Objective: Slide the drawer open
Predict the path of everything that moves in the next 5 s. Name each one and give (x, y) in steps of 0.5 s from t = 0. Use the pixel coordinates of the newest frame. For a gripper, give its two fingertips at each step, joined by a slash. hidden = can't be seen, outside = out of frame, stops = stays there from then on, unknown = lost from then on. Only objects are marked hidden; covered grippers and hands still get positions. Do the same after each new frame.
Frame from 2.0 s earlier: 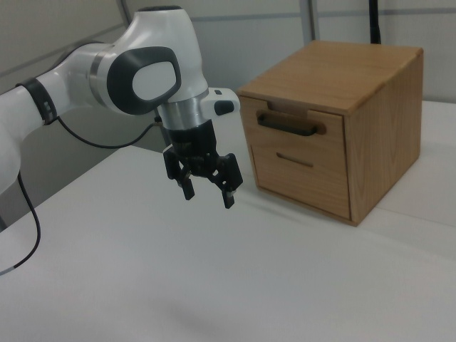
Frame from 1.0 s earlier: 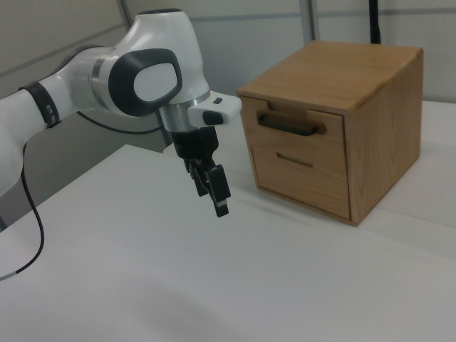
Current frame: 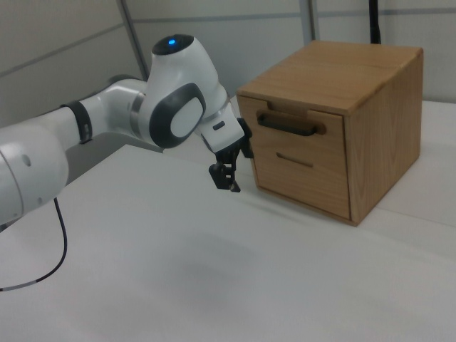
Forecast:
wooden drawer with black handle: (318, 116) (318, 116) (318, 116) (318, 116) (318, 116) (318, 116) (315, 119) (308, 125) (301, 130) (295, 136) (286, 143)
gripper: (235, 192)/(248, 161) (255, 163)/(269, 129) (274, 145)/(283, 109) (277, 137)/(282, 112) (281, 143)/(285, 126) (283, 133)/(284, 127) (280, 135)/(281, 129) (272, 141)/(274, 135) (262, 150)/(263, 144) (252, 158)/(253, 152) (242, 167)/(244, 161)

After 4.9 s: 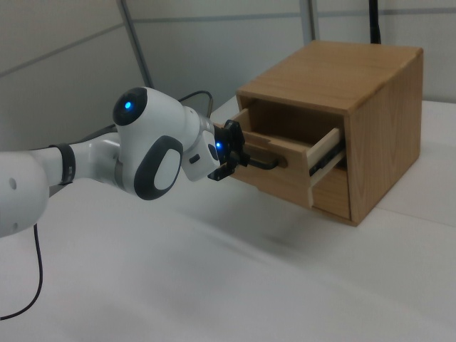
wooden drawer with black handle: (289, 140) (274, 153) (269, 158) (263, 162) stops
gripper: (245, 164)/(247, 158) (232, 186)/(235, 180) (217, 194)/(221, 188) (211, 191)/(215, 185) (197, 187)/(202, 182) (189, 185)/(193, 178) (180, 199)/(193, 175) (175, 218)/(173, 191) (184, 218)/(162, 201) (193, 217)/(165, 206) (196, 211)/(166, 202)

